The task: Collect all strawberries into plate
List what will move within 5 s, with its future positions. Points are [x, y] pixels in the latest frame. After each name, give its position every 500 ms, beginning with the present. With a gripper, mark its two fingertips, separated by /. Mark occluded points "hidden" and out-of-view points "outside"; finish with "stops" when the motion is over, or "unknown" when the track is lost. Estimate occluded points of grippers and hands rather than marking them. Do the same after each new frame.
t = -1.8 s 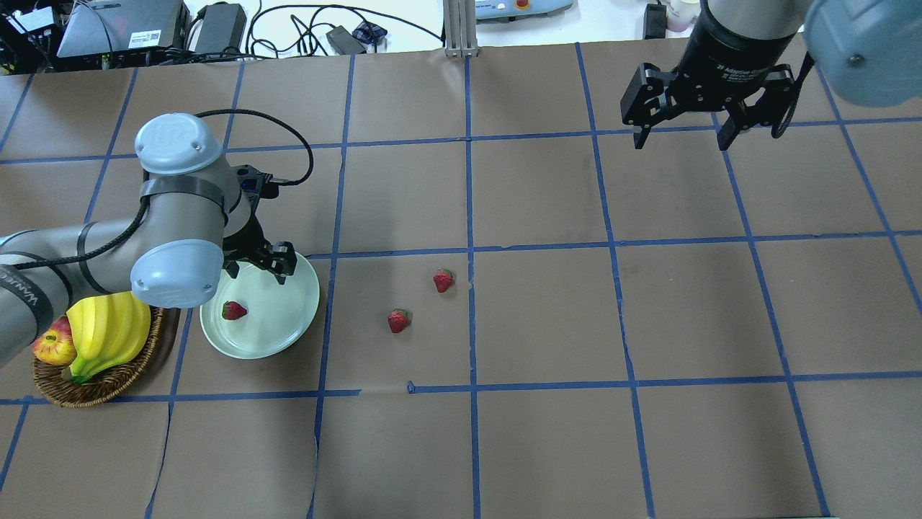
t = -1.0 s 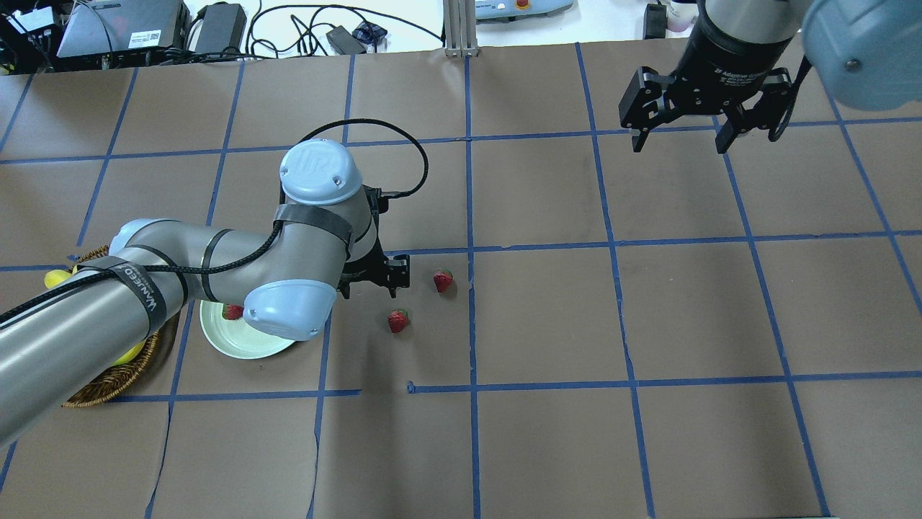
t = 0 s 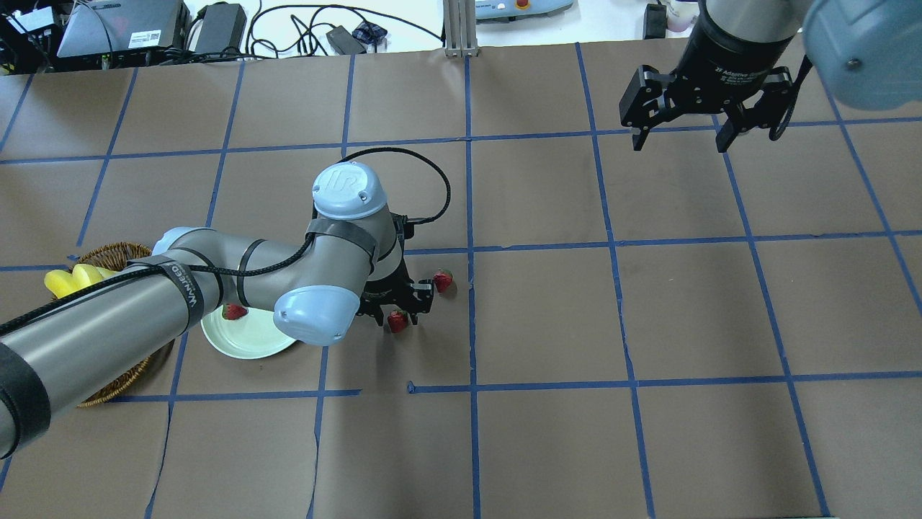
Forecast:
red strawberry: [398, 320] [382, 309] [367, 298] [306, 292] [263, 309] [253, 314] stops
robot's left gripper: [381, 320]/[416, 318] [390, 327]/[409, 326] [370, 306]/[389, 307] [295, 295]/[314, 297] [257, 312]/[275, 315] [246, 318]/[264, 319] [240, 312]/[269, 314] [255, 275]/[301, 279] [335, 261]/[380, 257] [402, 253]/[443, 246] [429, 273]/[465, 268]

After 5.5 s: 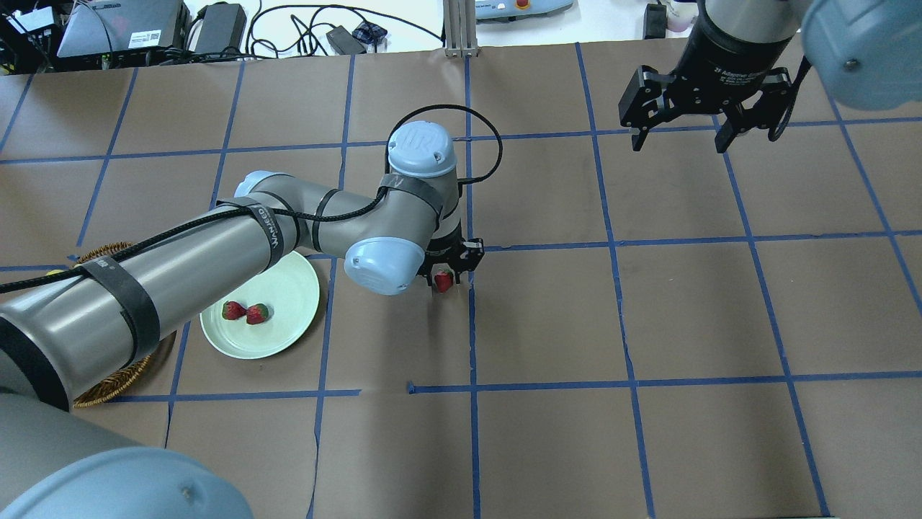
red strawberry: [442, 281] [441, 281] [412, 265] [334, 282] [306, 297] [285, 313] [278, 319] stops
robot's left gripper: [430, 280]/[458, 277] [433, 281]/[451, 279] [404, 266]/[423, 266] [324, 279]/[343, 281] [270, 317]/[289, 319] [270, 319]/[289, 322] [257, 299]/[294, 305] [223, 232]/[282, 241] [191, 182]/[262, 189] [204, 154]/[276, 156] [206, 152]/[278, 153]

